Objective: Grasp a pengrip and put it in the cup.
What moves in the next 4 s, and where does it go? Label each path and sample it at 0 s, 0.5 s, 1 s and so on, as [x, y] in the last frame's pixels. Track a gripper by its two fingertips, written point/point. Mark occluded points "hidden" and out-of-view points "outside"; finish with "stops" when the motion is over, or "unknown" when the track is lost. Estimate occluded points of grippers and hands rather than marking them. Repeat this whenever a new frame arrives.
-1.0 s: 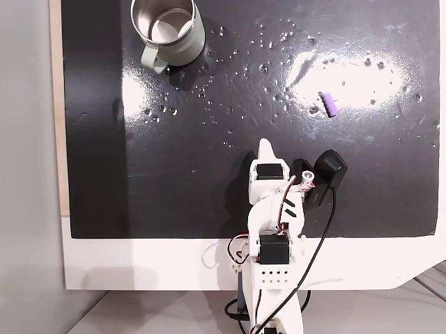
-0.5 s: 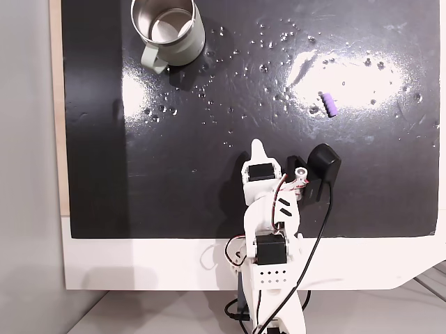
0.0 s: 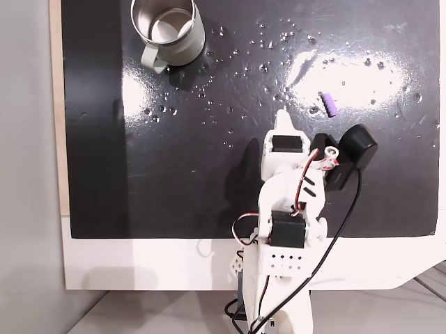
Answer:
gripper: [282, 117]/[282, 117] [314, 82]/[314, 82] [329, 104]/[329, 104] [326, 110]/[343, 98] [324, 114]/[338, 104] [325, 115]/[326, 114] [328, 97]/[328, 97] [290, 49]/[290, 48] [197, 13]/[197, 12]

